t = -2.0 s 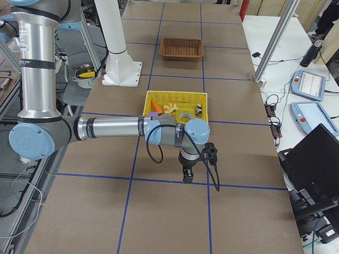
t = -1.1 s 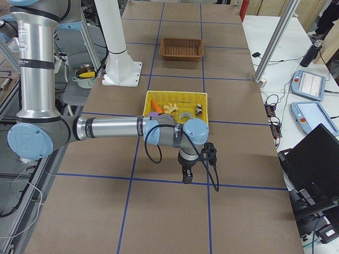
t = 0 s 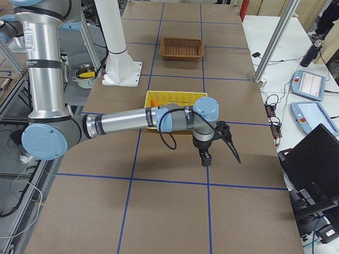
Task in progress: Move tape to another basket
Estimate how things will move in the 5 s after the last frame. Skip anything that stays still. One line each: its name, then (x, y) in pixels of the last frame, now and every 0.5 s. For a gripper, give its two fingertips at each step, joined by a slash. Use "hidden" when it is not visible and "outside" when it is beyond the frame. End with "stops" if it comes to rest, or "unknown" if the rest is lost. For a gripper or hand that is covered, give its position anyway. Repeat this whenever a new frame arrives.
robot's right gripper: (197, 147)/(204, 164) (210, 117)/(221, 129) (203, 112)/(214, 122) (198, 112)/(209, 121) (192, 114)/(203, 123) (192, 118)/(199, 125) (191, 117)/(199, 124) (190, 117)/(198, 124) (189, 119)/(195, 124) (190, 119)/(193, 122) (192, 107)/(195, 109)

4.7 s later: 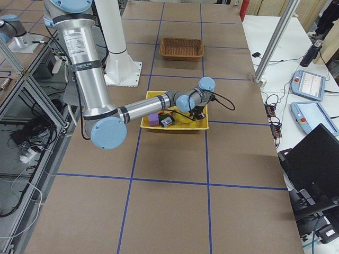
yellow tape roll: (184, 113) hidden hidden hidden hidden (176, 29) (173, 25) (171, 20) stops
robot's left gripper: outside outside outside (202, 0)/(200, 1) (198, 5)/(197, 2) (193, 7)/outside (184, 9)/outside (177, 13)/outside (172, 17)/(176, 2) (170, 18)/(174, 5) (169, 18)/(172, 8)
robot's right gripper: (191, 116)/(193, 119) (194, 95)/(196, 97) (198, 68)/(200, 71) (192, 54)/(193, 57) (181, 43)/(181, 46) (178, 35)/(179, 38) (176, 27)/(177, 30) (171, 26)/(172, 29) stops

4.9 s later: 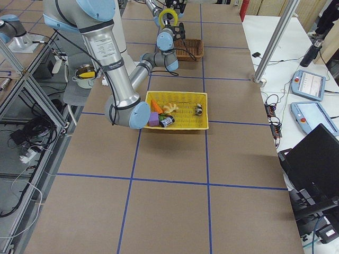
yellow tape roll: (168, 19) (168, 19) (168, 19) (169, 20) (179, 20) (185, 22) (190, 24) (186, 32) (180, 38) (176, 43) (176, 50)
robot's left gripper: (169, 19)/(173, 7) (168, 18)/(171, 8) (169, 15)/(170, 12) (168, 15)/(169, 12) (177, 16)/(177, 13) (191, 17)/(191, 16) (191, 22)/(191, 21) (186, 32)/(186, 32) (177, 39)/(176, 40) (174, 44)/(174, 45) (177, 46)/(176, 48)
robot's right gripper: (169, 26)/(170, 29) (169, 26)/(170, 29) (169, 24)/(171, 32) (169, 20)/(171, 35) (182, 29)/(185, 44) (207, 50)/(215, 63) (221, 76)/(232, 86) (217, 96)/(228, 106) (214, 102)/(225, 112) (211, 107)/(221, 118) (203, 115)/(212, 128)

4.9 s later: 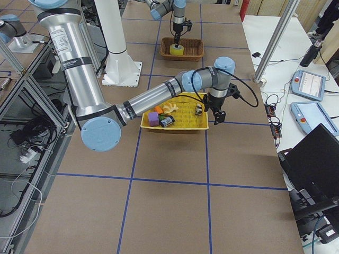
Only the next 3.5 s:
robot's left gripper: (176, 46)/(175, 48) (180, 39)/(178, 44) (183, 23)/(181, 29) (187, 0)/(186, 6) outside outside stops
robot's right gripper: (206, 112)/(215, 124) (198, 125)/(206, 138) (189, 140)/(197, 154) (189, 148)/(196, 164) (190, 160)/(196, 178) (192, 158)/(197, 176) (195, 154)/(199, 172) (196, 153)/(200, 171)

